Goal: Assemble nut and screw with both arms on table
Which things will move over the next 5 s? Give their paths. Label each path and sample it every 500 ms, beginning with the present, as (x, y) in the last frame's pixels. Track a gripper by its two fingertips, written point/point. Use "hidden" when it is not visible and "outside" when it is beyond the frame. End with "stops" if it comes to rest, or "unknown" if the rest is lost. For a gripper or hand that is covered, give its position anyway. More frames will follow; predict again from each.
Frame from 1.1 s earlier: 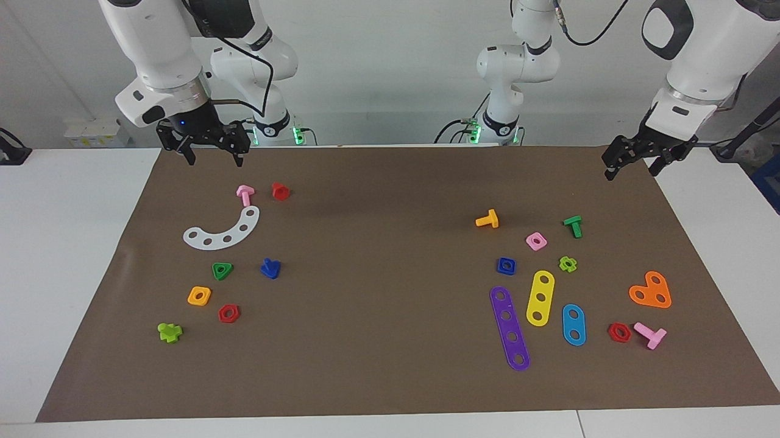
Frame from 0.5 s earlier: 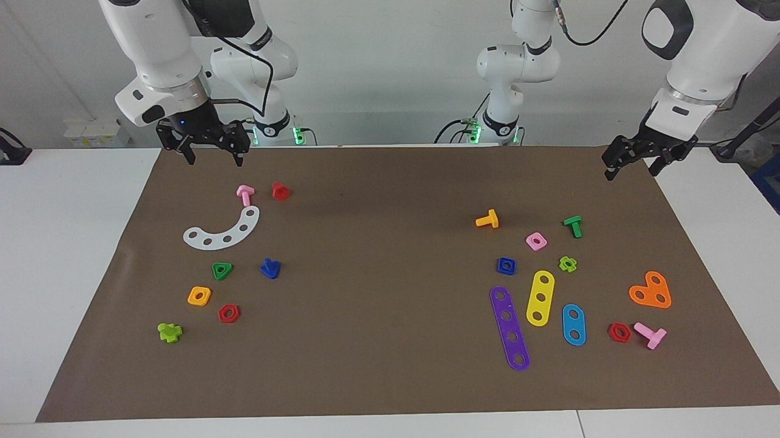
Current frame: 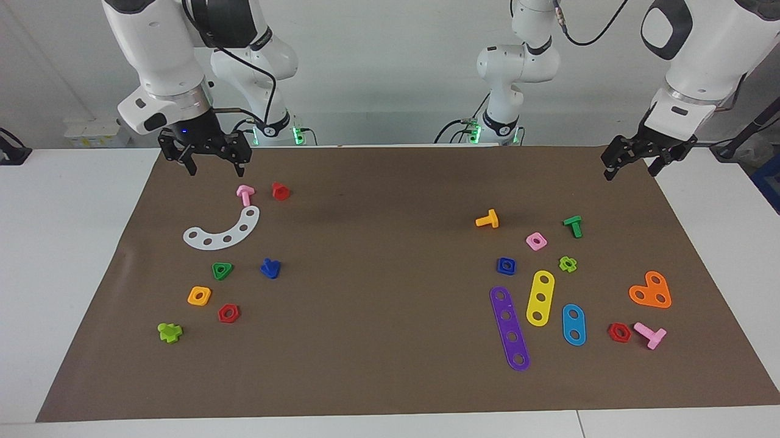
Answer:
blue screw: (271, 269) (271, 269) (271, 269) (271, 269) (271, 269) (272, 267) (276, 264) (336, 248) (379, 234) (388, 231) (388, 234)
robot's left gripper: (611, 176)/(653, 172) (596, 177)/(639, 174) (566, 175)/(609, 176) (544, 185)/(583, 189) (506, 233)/(543, 238) (497, 264)/(531, 273) (494, 262)/(523, 273) (493, 259)/(519, 269) (494, 261)/(510, 267) (503, 251)/(519, 256) (502, 252)/(519, 253)
robot's right gripper: (195, 172)/(239, 173) (208, 199)/(248, 200) (224, 239)/(261, 239) (242, 267)/(274, 266) (251, 268)/(277, 267) (260, 266)/(278, 265) (263, 262)/(270, 262) (333, 244)/(340, 245) (375, 231)/(382, 231) (384, 229)/(391, 228) (376, 229)/(396, 228)

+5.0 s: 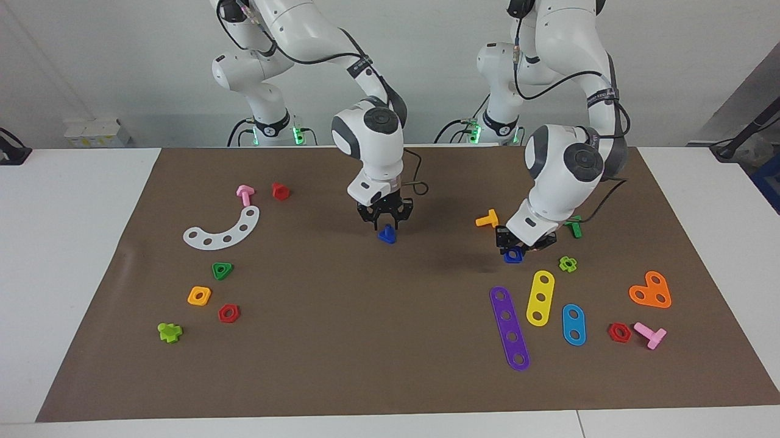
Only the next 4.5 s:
blue square nut: (513, 255) (470, 253) (423, 244) (397, 232) (390, 227) stops
robot's left gripper: (503, 252)/(520, 253) (462, 252)/(478, 250) (409, 243)/(424, 239) (384, 229)/(399, 225) (378, 223)/(393, 219) (376, 228)/(391, 224) (379, 232)/(395, 228) (415, 241)/(439, 235) (505, 216)/(531, 215) (577, 178)/(606, 180)
robot's right gripper: (377, 229)/(395, 228) (330, 215)/(365, 217) (237, 193)/(276, 199) (182, 174)/(224, 181) (182, 173)/(225, 178) stops

